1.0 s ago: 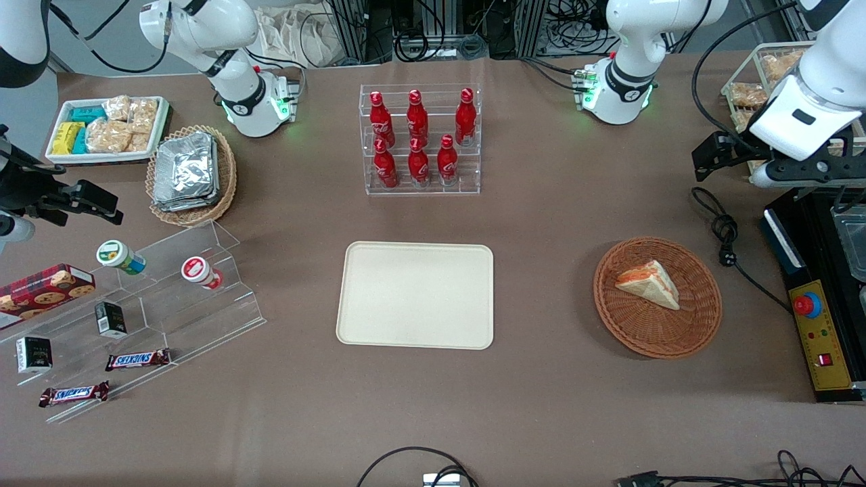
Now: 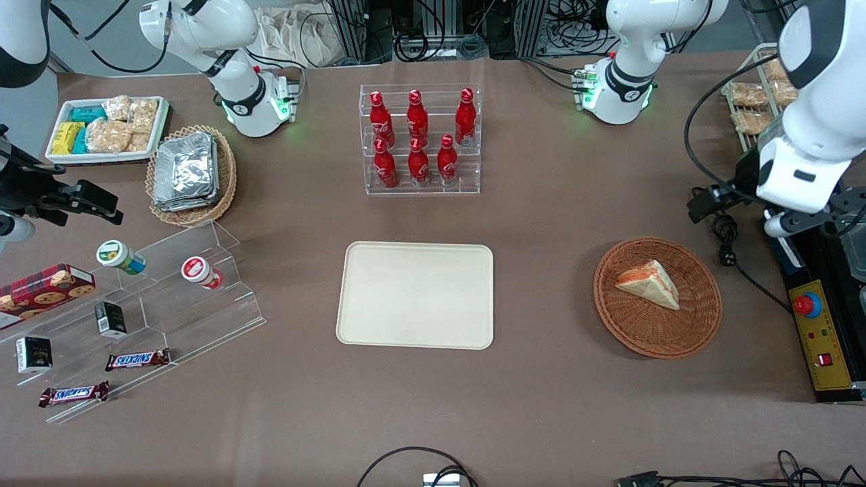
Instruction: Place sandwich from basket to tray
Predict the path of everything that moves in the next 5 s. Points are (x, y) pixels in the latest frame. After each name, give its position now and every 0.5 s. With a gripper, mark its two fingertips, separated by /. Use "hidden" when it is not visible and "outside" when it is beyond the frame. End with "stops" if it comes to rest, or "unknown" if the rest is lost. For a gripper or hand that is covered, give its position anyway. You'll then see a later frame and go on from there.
wrapped triangular sandwich: (649, 284) (649, 284) (649, 284) (650, 284) (651, 285) (653, 284) (669, 269) (658, 257) (584, 260) (510, 285) (484, 303)
gripper: (694, 220)/(740, 202) (671, 269)/(698, 240) (656, 298)/(668, 265) (648, 296)/(659, 263) (643, 295)/(653, 267) (651, 284)/(656, 272) (678, 262)/(685, 257) (665, 233)/(676, 231) (581, 230)/(591, 230) (508, 253)/(516, 254) (482, 281)/(489, 282)

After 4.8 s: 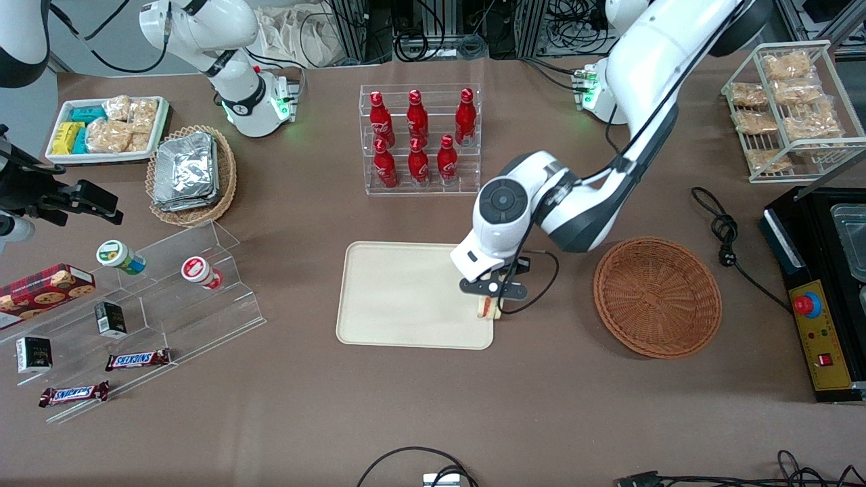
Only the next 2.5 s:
wrapped triangular sandwich: (489, 302) (479, 304) (471, 305) stops
gripper: (491, 274)/(498, 275) (474, 282)/(480, 283) (467, 288)/(487, 291) (467, 288)/(507, 287) (562, 277)/(610, 276) (662, 247)/(716, 245)

